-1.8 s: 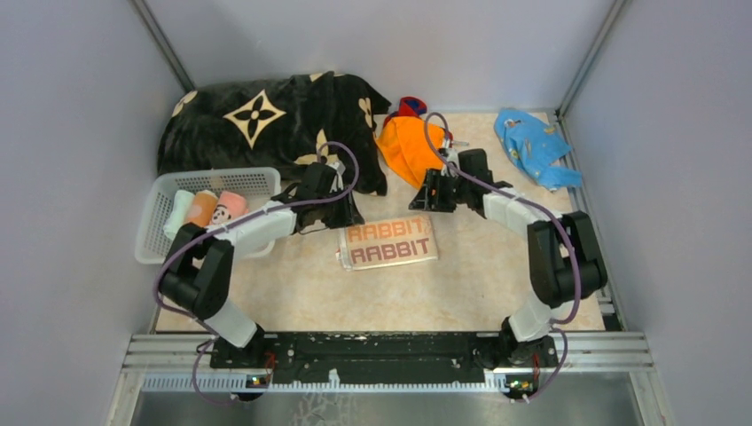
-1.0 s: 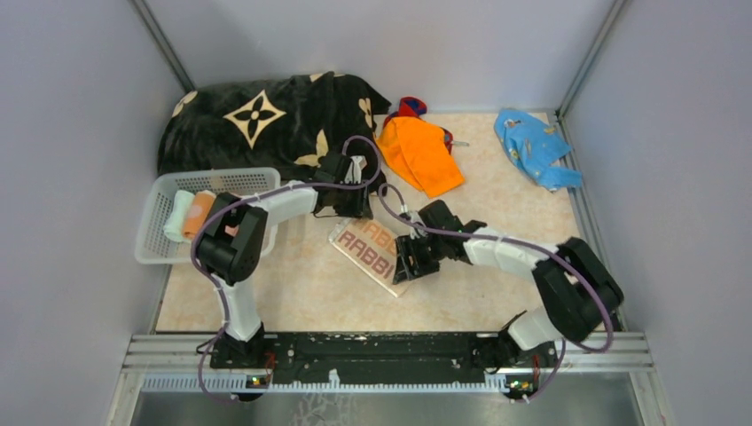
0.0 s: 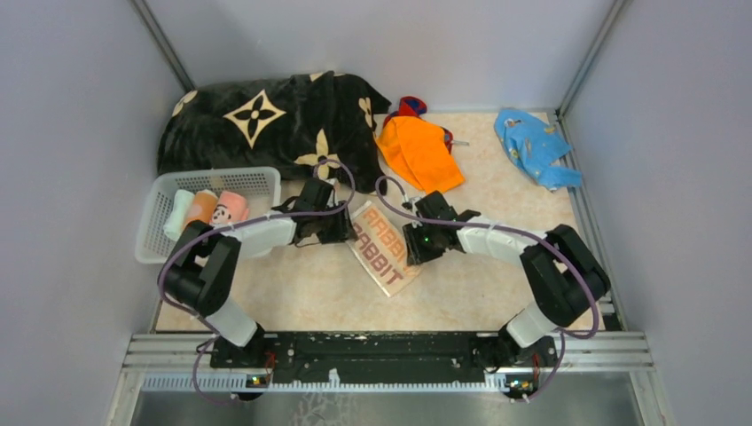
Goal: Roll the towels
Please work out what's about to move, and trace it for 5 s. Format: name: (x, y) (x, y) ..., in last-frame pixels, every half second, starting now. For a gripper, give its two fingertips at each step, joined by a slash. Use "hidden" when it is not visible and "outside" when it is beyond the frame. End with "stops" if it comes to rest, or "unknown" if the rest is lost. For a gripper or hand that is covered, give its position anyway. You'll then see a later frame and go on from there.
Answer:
robot's left gripper: (345, 240)/(357, 238) (385, 215)/(395, 217) (341, 219)/(356, 218) (320, 253)/(335, 246) (322, 264)/(337, 255) (325, 265)/(339, 255) (329, 265)/(343, 253) (340, 269)/(351, 258) (348, 262)/(348, 262) (336, 262)/(347, 252) (325, 278)/(338, 269)
robot's right gripper: (408, 264)/(416, 261) (400, 284)/(411, 280) (398, 285)/(412, 281) (364, 274)/(380, 266) (357, 278)/(369, 265) (359, 281)/(366, 271) (365, 279)/(366, 278) (371, 281)/(372, 280) (374, 282)/(375, 282) stops

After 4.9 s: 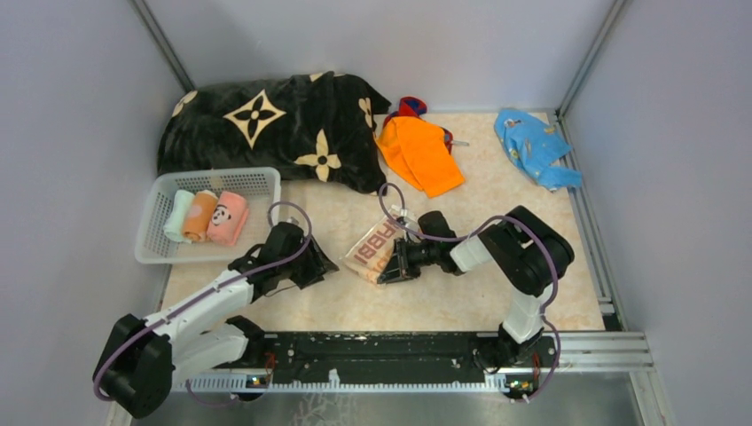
robot's left gripper: (325, 276)/(337, 268) (339, 272)/(352, 264) (348, 266)/(359, 259) (351, 265)/(361, 258) (351, 265)/(361, 258) (353, 265)/(363, 257) (353, 266)/(363, 258) (354, 266)/(358, 262) (333, 270)/(346, 260) (322, 275)/(337, 264) (336, 279)/(349, 268)
robot's right gripper: (379, 281)/(380, 281) (379, 281)/(380, 281) (380, 280)/(386, 281) (374, 271)/(384, 266) (370, 281)/(380, 274) (374, 281)/(384, 274) (374, 285)/(383, 274) (375, 280)/(381, 272) (372, 279)/(374, 277) (370, 286)/(372, 286) (373, 283)/(374, 284)

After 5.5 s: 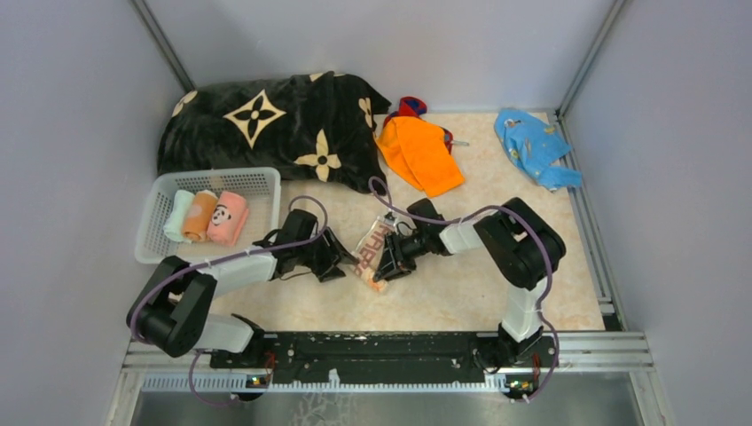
robot's left gripper: (345, 273)/(357, 262) (347, 272)/(358, 260) (347, 272)/(357, 260) (346, 272)/(356, 260) (338, 273)/(349, 260) (326, 270)/(339, 256) (337, 270)/(350, 257) stops
robot's right gripper: (374, 279)/(378, 280) (365, 277)/(377, 266) (371, 289)/(380, 273) (373, 287)/(380, 273) (368, 281)/(370, 278) (361, 278)/(363, 277) (362, 284)/(364, 284) (362, 280)/(369, 281) (360, 283)/(372, 267) (362, 291)/(370, 275) (366, 280)/(370, 272)

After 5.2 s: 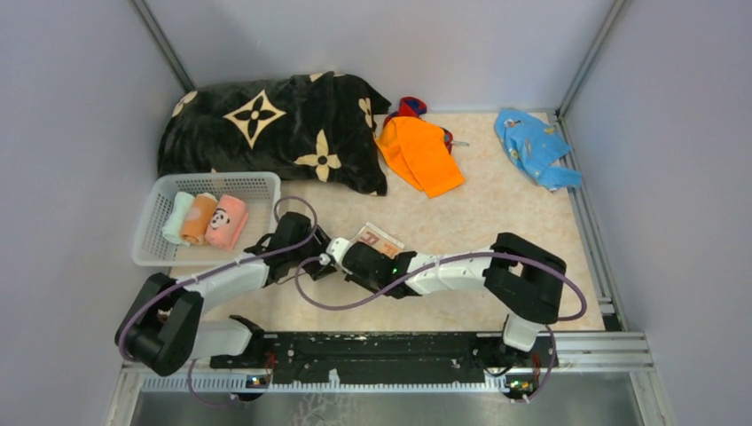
robot's right gripper: (367, 275)/(369, 272) (365, 277)/(367, 276) (368, 275)/(369, 275) (373, 268)/(388, 260) (363, 283)/(375, 264) (372, 281)/(377, 272) (367, 281)/(369, 277) (366, 281)/(368, 280) (369, 276)/(382, 271) (366, 275)/(382, 257) (367, 278)/(376, 262)

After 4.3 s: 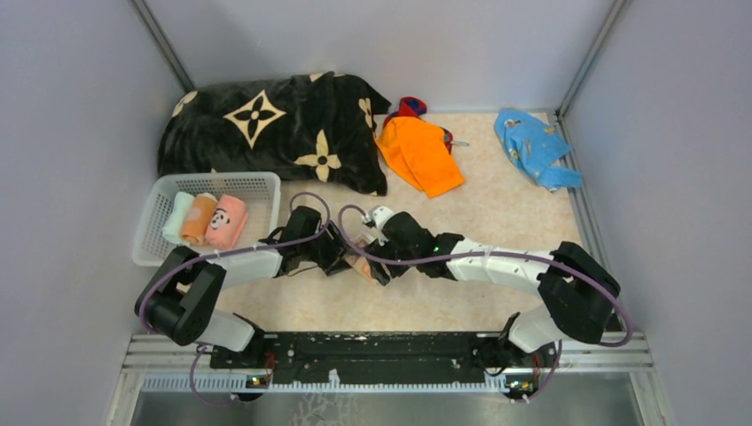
robot's left gripper: (351, 264)/(362, 252) (350, 264)/(362, 252) (345, 263)/(358, 250) (340, 263)/(353, 250) (348, 266)/(359, 253) (353, 266)/(363, 253) (358, 264)/(367, 252) (364, 261)/(377, 250) (365, 259)/(376, 254) (367, 253)/(377, 250) (357, 245)/(367, 244)
robot's right gripper: (372, 273)/(390, 258) (366, 279)/(376, 261) (368, 270)/(373, 261) (361, 270)/(366, 265) (357, 274)/(361, 273) (357, 273)/(360, 275) (359, 272)/(361, 275) (361, 271)/(363, 274) (362, 270)/(366, 275) (378, 273)/(393, 275) (402, 268)/(423, 265)

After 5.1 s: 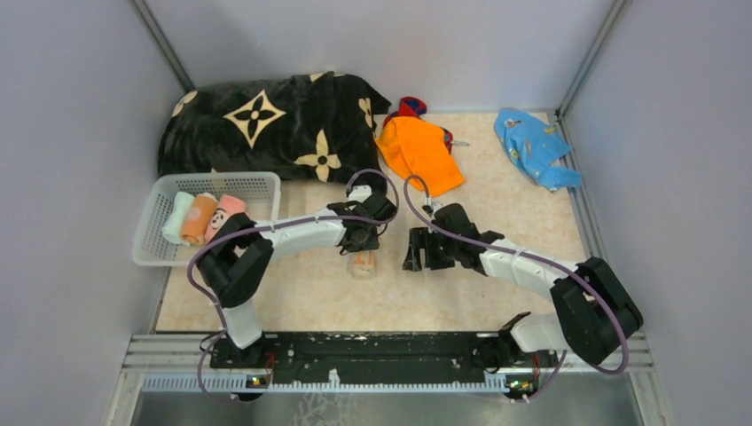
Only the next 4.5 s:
beige RABBIT-print towel: (364, 255) (330, 230) (265, 196) (256, 217) (247, 217) stops
robot's left gripper: (357, 245)/(367, 244) (326, 220)/(337, 220) (255, 184)/(265, 182) (256, 215)/(265, 212) (242, 213)/(251, 212) (236, 211)/(245, 210) (231, 211)/(248, 208) (228, 208)/(250, 205) (228, 210)/(256, 205) (220, 185)/(252, 177)
robot's right gripper: (404, 265)/(425, 263) (407, 264)/(428, 261) (405, 260)/(425, 254) (406, 259)/(426, 251) (406, 258)/(426, 250) (406, 258)/(426, 250) (407, 257)/(426, 249) (407, 256)/(427, 247) (408, 249)/(428, 240) (425, 193)/(450, 192)

